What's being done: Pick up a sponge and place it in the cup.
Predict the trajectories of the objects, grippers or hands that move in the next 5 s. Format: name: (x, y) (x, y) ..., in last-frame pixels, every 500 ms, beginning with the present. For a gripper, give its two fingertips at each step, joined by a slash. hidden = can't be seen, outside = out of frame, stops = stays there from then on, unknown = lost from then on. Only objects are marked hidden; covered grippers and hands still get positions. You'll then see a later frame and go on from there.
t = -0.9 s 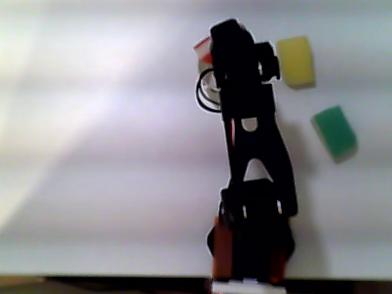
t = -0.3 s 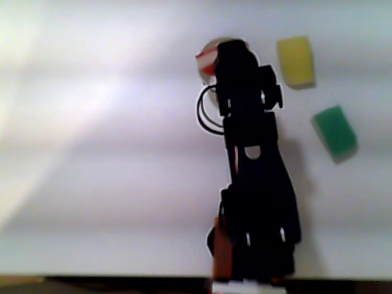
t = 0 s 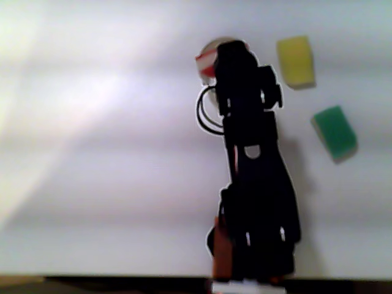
red and white sponge: (224, 59) hidden (230, 66) stops
black robot gripper: (228, 55)/(231, 64) (230, 39)/(234, 66) (251, 26)/(253, 40) (277, 32)/(276, 39) (279, 49)/(277, 55) (262, 93)/(262, 99) (260, 107)/(260, 112) (257, 120)/(257, 126) (256, 129)/(256, 134) stops

